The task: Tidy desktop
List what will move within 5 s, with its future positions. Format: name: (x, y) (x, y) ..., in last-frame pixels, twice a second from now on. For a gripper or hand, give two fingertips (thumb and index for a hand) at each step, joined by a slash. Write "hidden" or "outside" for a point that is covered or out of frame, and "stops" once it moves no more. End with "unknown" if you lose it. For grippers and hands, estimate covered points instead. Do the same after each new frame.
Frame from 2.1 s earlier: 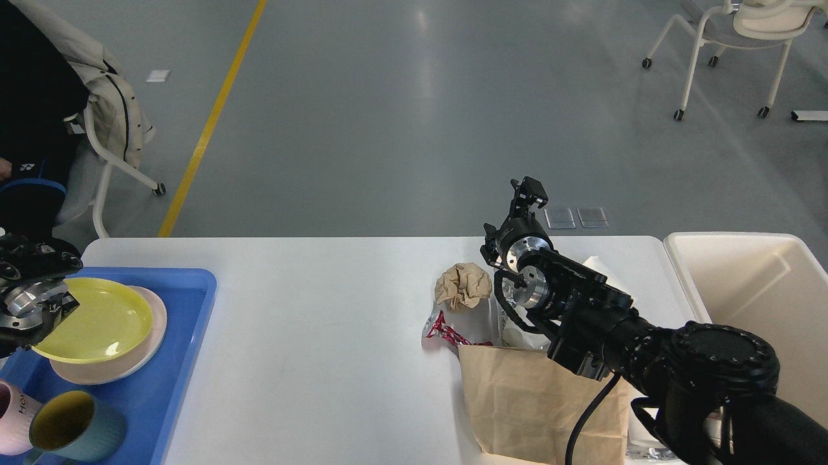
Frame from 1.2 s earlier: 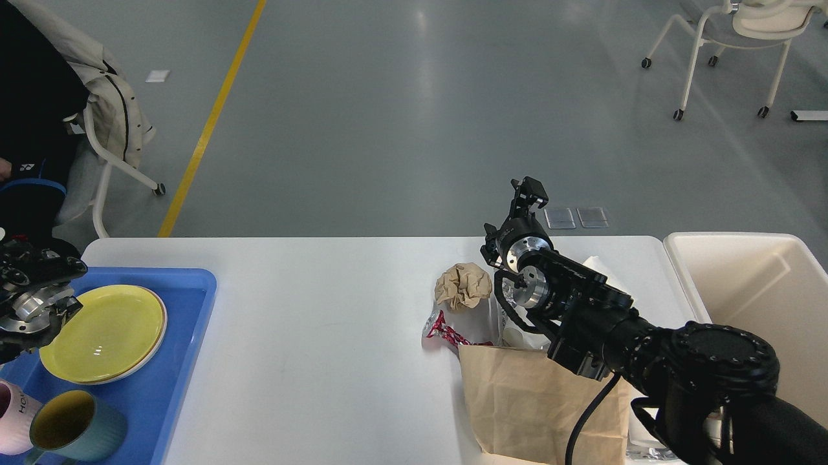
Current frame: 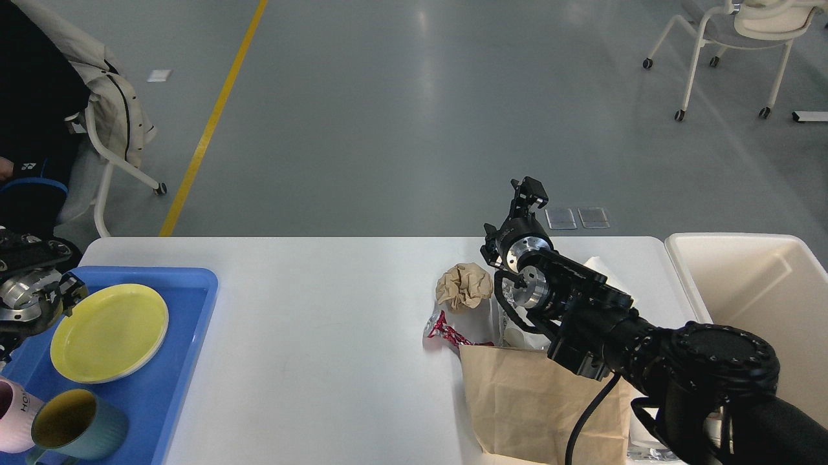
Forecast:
hand on the left: (12, 165)/(6, 177) (10, 165)/(5, 177) (9, 165)/(5, 177) (12, 165)/(6, 177) (11, 165)/(6, 177) (10, 165)/(5, 177) (9, 165)/(4, 175) (11, 181)/(5, 195) outside outside outside
robot's left gripper: (53, 314)/outside (126, 225)/(96, 274) (202, 184)/(221, 232) (181, 192)/(231, 211) (174, 201)/(226, 220) stops
robot's right gripper: (511, 181)/(487, 221) (511, 181)/(487, 221) (512, 181)/(487, 221) (512, 181)/(487, 221) (512, 181)/(487, 222) (512, 181)/(487, 221) (512, 181)/(487, 221) (511, 181)/(487, 221) (512, 181)/(488, 222) (512, 182)/(488, 222) (518, 138)/(491, 180)

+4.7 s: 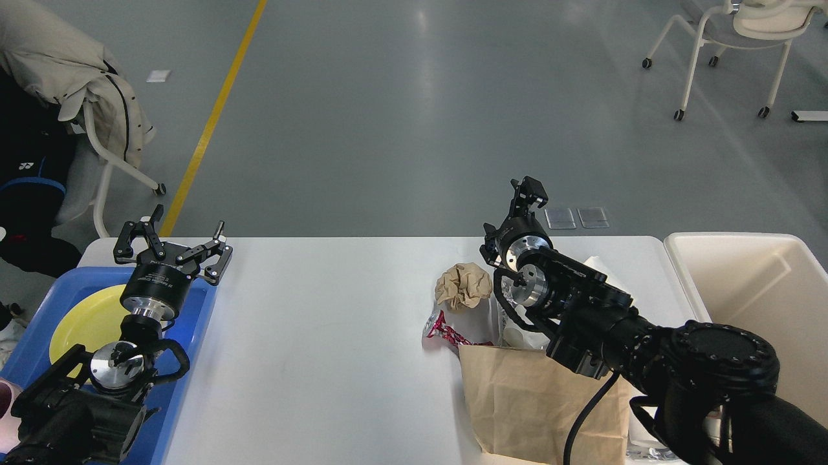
brown paper bag: (545, 407) (545, 407) (545, 407) (545, 407) (545, 407) (545, 407) (545, 407) (545, 407) (543, 411) (530, 419) (531, 416)
robot's right gripper: (512, 182)/(487, 222) (571, 73)/(538, 118) outside/(584, 52) (514, 52)/(545, 90) (503, 98)/(546, 128) (488, 235)/(539, 257) (520, 330)/(584, 327) (563, 366)/(624, 378) (590, 400)/(648, 425) (574, 450)/(577, 452) (574, 454)/(574, 454)

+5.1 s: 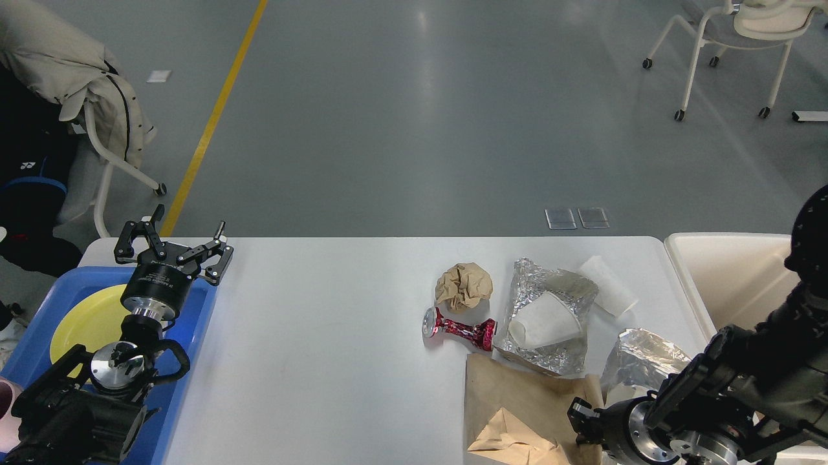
brown paper bag: (532, 416) (536, 367) (564, 340) (575, 302) (601, 288) (699, 278) (774, 306) (792, 311) (761, 319) (738, 361) (735, 360)
crumpled foil tray: (649, 395) (647, 350) (670, 305) (682, 238) (710, 207) (810, 217) hidden hidden hidden (792, 398) (760, 410)
white paper cup: hidden (640, 391) (672, 349) (697, 289) (728, 261) (811, 275) hidden hidden hidden (766, 408) hidden
crumpled foil tray: (547, 318) (537, 281) stops
white paper cup: (543, 322) (534, 286) (534, 283) (534, 283) hidden (534, 283) stops
robot's right gripper: (574, 450)/(574, 450) (578, 379)/(578, 379) (595, 339)/(595, 339) (621, 295)/(621, 295) (637, 270)/(637, 270) (738, 266)/(738, 266) (811, 309)/(811, 309) outside (774, 318)/outside (773, 319)/outside (736, 243)/(785, 273)

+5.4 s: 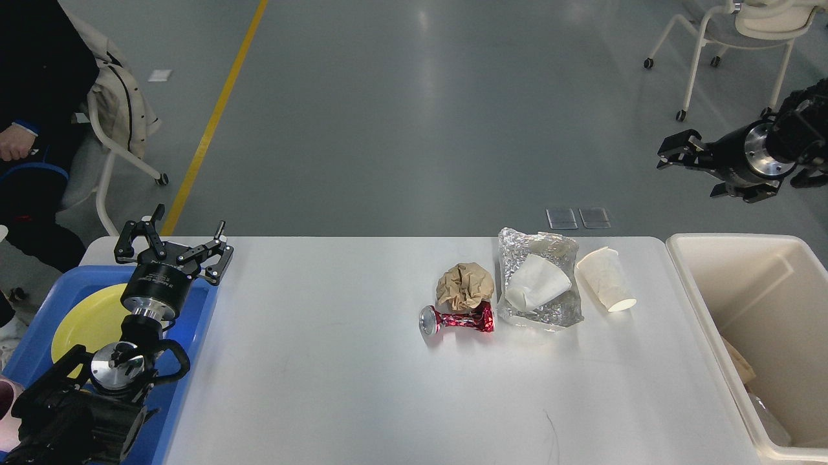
crumpled foil tray: (537, 278) (537, 278) (537, 278) (537, 278) (536, 281) (536, 284) (537, 283) (557, 261) (551, 241) (606, 233) (720, 245)
white paper cup: (534, 283) (534, 283) (534, 283) (534, 283) (535, 285) (535, 288) (538, 287) (557, 266) (543, 240) (595, 233) (713, 242)
robot's right gripper: (665, 166)/(714, 192) (597, 262)/(661, 280) (586, 299)/(654, 310) (593, 288)/(645, 310) (567, 303)/(605, 330) (573, 329)/(573, 329) (573, 327)/(573, 327) (607, 295)/(607, 295) (633, 244)/(633, 244) (658, 260)/(658, 260) (771, 274)/(771, 274)

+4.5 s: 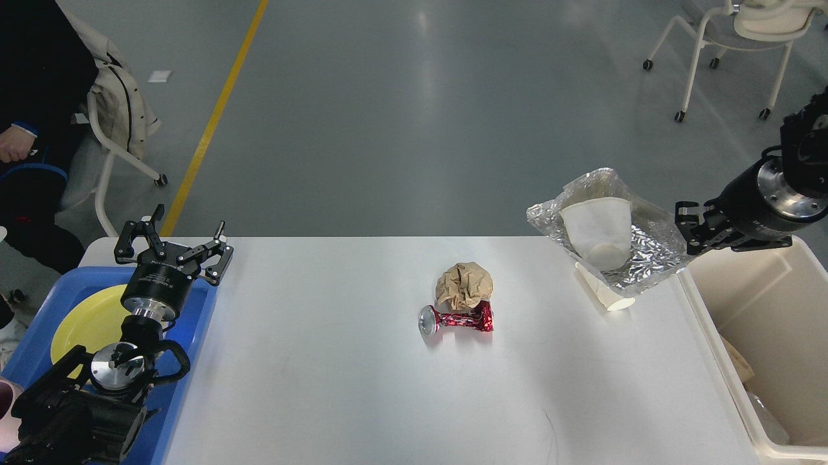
crumpled foil tray: (609, 232) (728, 245) (793, 295) (734, 360) (730, 354) (730, 354) (730, 354) (730, 354) hidden hidden hidden
white paper cup: (599, 232) (721, 243) (793, 288) hidden hidden hidden hidden hidden hidden hidden hidden
hand on the left: (32, 146)/(26, 159) (32, 146)/(26, 159) (34, 149)/(26, 161) (34, 149)/(27, 162) (32, 146)/(24, 159) (36, 134)/(23, 149) outside outside outside (98, 137)/(104, 149) (232, 135)/(237, 148)
hand on the right: outside outside outside outside outside outside outside outside (137, 82)/(145, 89) (182, 67)/(186, 74) (266, 45)/(270, 52)
robot's right gripper: (666, 257)/(666, 257) (776, 277)/(776, 277) outside (817, 325)/outside (750, 217)/(794, 252) (604, 171)/(656, 194) (532, 273)/(597, 281) (512, 258)/(566, 272) (467, 273)/(508, 301) (452, 285)/(478, 311) (464, 300)/(464, 300)

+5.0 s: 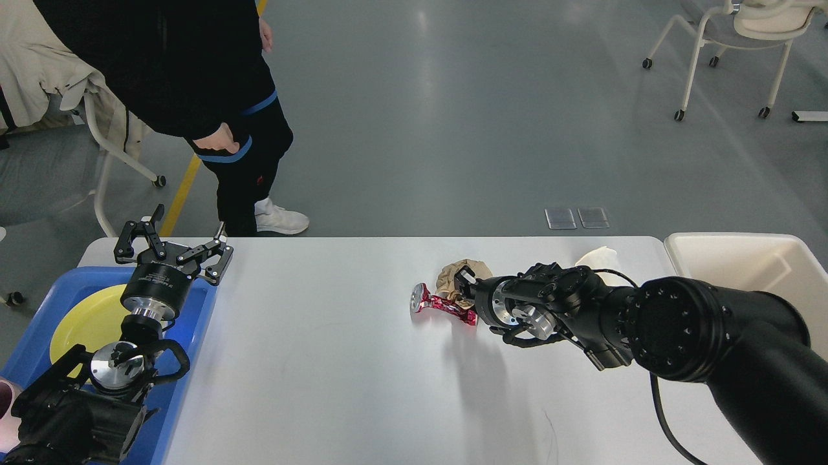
crumpled foil tray: hidden hidden (730, 354) (730, 354) (730, 354) (730, 354) (730, 354) (731, 338) (739, 361) (744, 384) (744, 384)
white paper cup: (604, 279) (604, 279) (604, 279) (604, 279) (604, 279) (604, 279) (594, 311) (590, 325) stops
crumpled brown paper ball: (463, 283) (486, 277) (525, 256) (577, 246) (671, 231) hidden (825, 278) hidden (722, 323) stops
crushed red can: (445, 305) (446, 310) (446, 313) (446, 313) (446, 313) (446, 313) (481, 341) (495, 354) stops
hand on the left: (232, 136)/(237, 149) (241, 103)/(244, 115) (248, 90)/(251, 102) (244, 118)/(248, 129) (259, 141)/(263, 151) (372, 223)/(369, 243) (420, 230)/(420, 247) (298, 162)/(301, 175) (204, 94)/(205, 107) outside outside
hand on the right: (265, 45)/(269, 52) (334, 50)/(339, 58) (372, 62)/(378, 71) (353, 74)/(358, 82) (360, 94)/(365, 102) (533, 188)/(548, 201) (560, 224)/(575, 236) (443, 177)/(451, 186) (310, 146)/(311, 151) (183, 150)/(191, 157) (61, 161)/(70, 172)
robot's right gripper: (464, 300)/(464, 300) (468, 286)/(468, 286) (525, 256)/(525, 256) (597, 228)/(597, 228) (676, 246)/(676, 246) (810, 255)/(810, 255) (814, 274)/outside (806, 274)/outside (716, 193)/(764, 221) (599, 145)/(651, 171) (539, 274)/(606, 283)

